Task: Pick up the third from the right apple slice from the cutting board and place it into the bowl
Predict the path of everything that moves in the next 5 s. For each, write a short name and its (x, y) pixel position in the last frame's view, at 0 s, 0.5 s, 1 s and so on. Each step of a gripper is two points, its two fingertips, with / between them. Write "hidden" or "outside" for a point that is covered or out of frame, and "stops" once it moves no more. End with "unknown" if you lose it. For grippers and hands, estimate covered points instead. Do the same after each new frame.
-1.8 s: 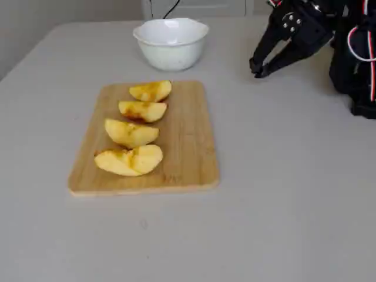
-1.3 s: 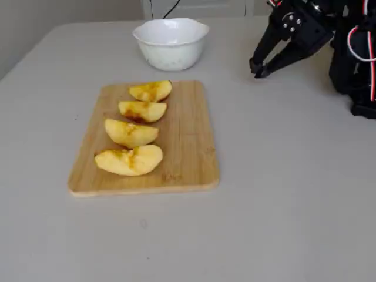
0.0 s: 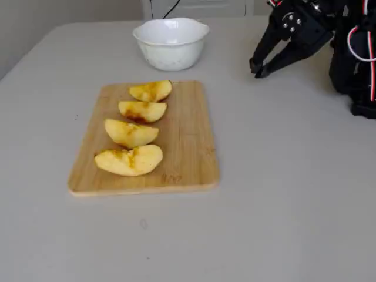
yellow apple slice: (131, 133) (131, 133) (131, 133) (131, 133) (131, 133) (131, 133) (132, 133) (132, 132) (109, 79) hidden hidden
black robot gripper: (254, 72)/(257, 77) (251, 72)/(256, 77) (225, 31)/(242, 39) (156, 81)/(186, 75) (118, 118)/(154, 104) (119, 140)/(153, 122) (125, 145)/(152, 128) (126, 141)/(145, 130) (102, 85)/(127, 83) outside outside

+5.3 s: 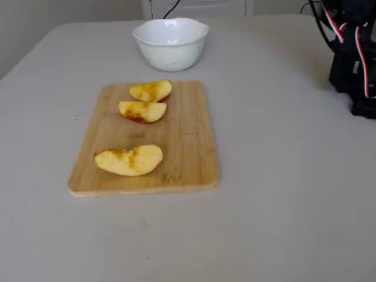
black robot gripper: outside outside outside outside outside (259, 57)/(261, 62) (257, 79)/(260, 84) stops

